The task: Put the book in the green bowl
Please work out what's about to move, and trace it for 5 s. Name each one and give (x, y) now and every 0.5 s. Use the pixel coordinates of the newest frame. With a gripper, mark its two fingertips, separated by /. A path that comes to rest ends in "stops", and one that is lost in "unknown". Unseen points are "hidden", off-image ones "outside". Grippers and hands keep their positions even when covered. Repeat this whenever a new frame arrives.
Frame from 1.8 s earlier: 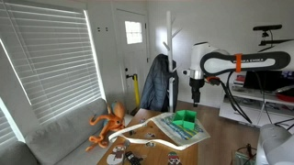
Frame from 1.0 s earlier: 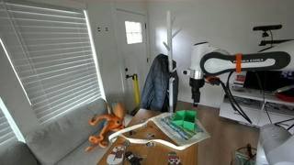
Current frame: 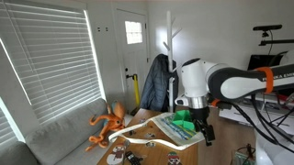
gripper: (198, 131)/(208, 144) (202, 141)/(212, 158) (199, 140)/(209, 156) (191, 147)/(201, 163) (193, 150)/outside (189, 160)/outside outside outside outside stops

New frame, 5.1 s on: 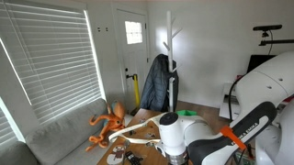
small red book: hidden hidden hidden hidden (170, 161) (168, 144) (171, 130) (177, 120) (183, 110) (190, 111) (191, 112)
gripper: outside outside outside outside (177, 162)/outside (171, 140)/(165, 147) (171, 135)/(163, 140) (178, 122)/(169, 124) (188, 112)/(179, 111) (200, 117)/(189, 115) (196, 116)/(185, 114)

